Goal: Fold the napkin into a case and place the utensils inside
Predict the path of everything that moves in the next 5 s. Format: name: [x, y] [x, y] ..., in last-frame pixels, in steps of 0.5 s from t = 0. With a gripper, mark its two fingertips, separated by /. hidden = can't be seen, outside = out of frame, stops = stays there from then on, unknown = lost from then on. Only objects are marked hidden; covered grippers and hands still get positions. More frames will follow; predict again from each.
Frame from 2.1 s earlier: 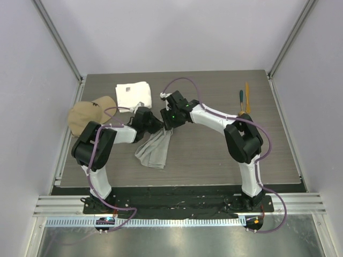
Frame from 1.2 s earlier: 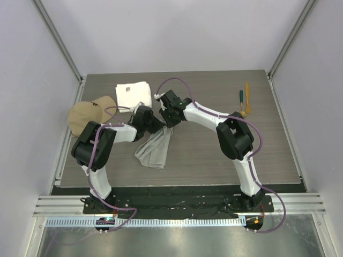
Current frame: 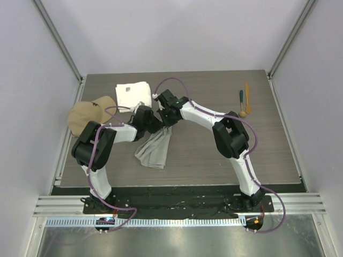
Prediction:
grey cloth napkin: [156, 148] [158, 146] [159, 143] [160, 141] stops
robot's left gripper: [164, 125]/[164, 125] [167, 122]/[168, 122] [170, 122]/[170, 121] [171, 119]/[171, 119] [173, 119]/[173, 118] [171, 122]/[173, 119] [170, 123]/[175, 117] [170, 115]/[173, 113] [167, 128]/[167, 128] [170, 127]/[170, 127] [171, 127]/[171, 127]
robot's right gripper: [167, 126]/[167, 126] [169, 126]/[169, 126] [171, 125]/[171, 125] [172, 123]/[172, 123] [174, 123]/[174, 123] [172, 126]/[172, 126] [172, 127]/[172, 127] [172, 126]/[172, 126] [171, 126]/[171, 126] [173, 125]/[173, 125] [175, 122]/[175, 122]

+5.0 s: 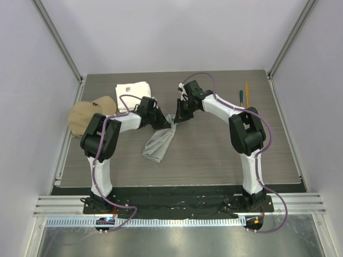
robot's left gripper: [171, 127]/[171, 127] [173, 127]/[173, 127] [174, 125]/[175, 124] [175, 125]/[175, 125] [177, 122]/[178, 121] [179, 124]/[179, 123] [180, 124]/[181, 124] [179, 124]/[179, 124] [174, 127]/[175, 126] [169, 131]/[169, 131] [170, 139]/[173, 138]
robot's right gripper: [175, 122]/[175, 122] [173, 122]/[173, 122] [173, 123]/[173, 123] [175, 125]/[175, 125] [180, 127]/[180, 127] [181, 124]/[181, 124] [181, 125]/[181, 125] [176, 122]/[178, 123] [173, 123]/[178, 125] [176, 125]/[178, 125] [177, 126]/[179, 126]

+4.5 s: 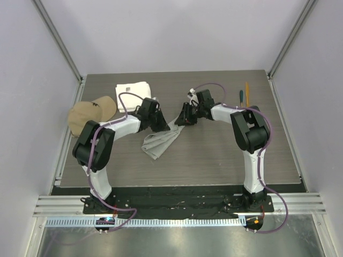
grey cloth napkin: [162, 138] [165, 140] [168, 142] [171, 143] [177, 145] [181, 147] [182, 148] stops
robot's left gripper: [170, 129]/[170, 129] [171, 139]/[173, 138] [157, 138]/[165, 137] [156, 150]/[158, 150] [166, 157]/[167, 157] [177, 163]/[183, 166] [169, 135]/[173, 135] [174, 151]/[175, 150] [177, 154]/[178, 154] [178, 156]/[179, 156] [174, 151]/[181, 153]
robot's right gripper: [175, 124]/[178, 125] [177, 126]/[179, 126] [177, 125]/[179, 126] [178, 127]/[184, 128] [178, 127]/[184, 128] [177, 127]/[183, 129] [178, 127]/[187, 129] [184, 129]/[193, 131] [190, 128]/[200, 129] [199, 139]/[207, 140] [190, 162]/[194, 164]

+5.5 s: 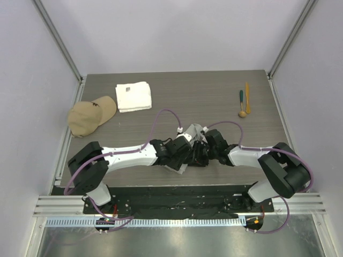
robot's left gripper: [171, 161]/[178, 165] [171, 160]/[178, 165] [174, 163]/[177, 165] [176, 163]/[176, 164] [183, 167]/[183, 167] [185, 168]/[185, 168] [185, 168]/[185, 168] [183, 166]/[188, 167] [185, 157]/[185, 157] [189, 166]/[189, 166] [189, 146]/[190, 147]
robot's right gripper: [184, 162]/[188, 164] [185, 160]/[188, 161] [183, 161]/[183, 161] [183, 166]/[183, 166] [182, 166]/[182, 166] [188, 155]/[188, 155] [187, 147]/[187, 147] [187, 155]/[187, 155] [188, 155]/[188, 155] [200, 137]/[200, 137] [200, 127]/[204, 128]

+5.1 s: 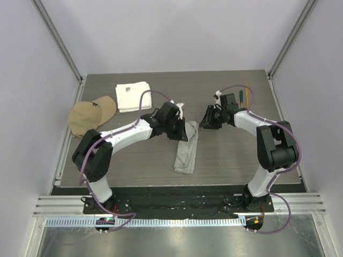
robot's left gripper: [186, 140]/[187, 140] [190, 129]/[190, 129] [192, 133]/[193, 133] [195, 132]/[195, 132] [195, 133]/[195, 133] [196, 131]/[196, 131] [196, 130]/[196, 130] [192, 128]/[194, 128] [185, 134]/[197, 137] [186, 137]/[199, 143] [184, 141]/[195, 146]
robot's right gripper: [200, 126]/[203, 127] [195, 128]/[200, 128] [196, 129]/[200, 129] [195, 130]/[199, 130] [198, 130]/[198, 130] [197, 131]/[197, 131] [197, 132]/[197, 132] [193, 131]/[196, 132] [205, 117]/[216, 121] [220, 139]/[233, 146] [219, 138]/[231, 144]

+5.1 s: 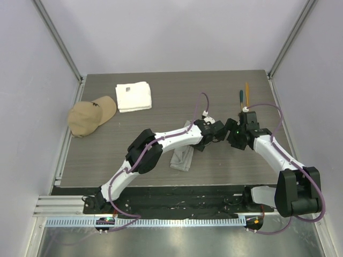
grey cloth napkin: [184, 148] [183, 150] [184, 149] [189, 142] [188, 141] [187, 139] [186, 138] [186, 138] [185, 135] [184, 131] [183, 128]
robot's left gripper: [185, 141]/[194, 146] [189, 145]/[190, 146] [190, 143]/[191, 144] [194, 135]/[194, 135] [196, 136]/[197, 136] [174, 135]/[186, 129] [182, 143]/[183, 143] [178, 152]/[178, 152] [171, 140]/[171, 140] [170, 134]/[171, 134] [169, 141]/[170, 141]
robot's right gripper: [219, 138]/[231, 145] [218, 139]/[230, 145] [217, 139]/[229, 145] [214, 139]/[225, 145] [199, 145]/[208, 148] [189, 133]/[198, 136] [192, 120]/[195, 121] [189, 123]/[190, 123] [189, 118]/[190, 119] [190, 107]/[192, 108] [192, 109]/[193, 110]

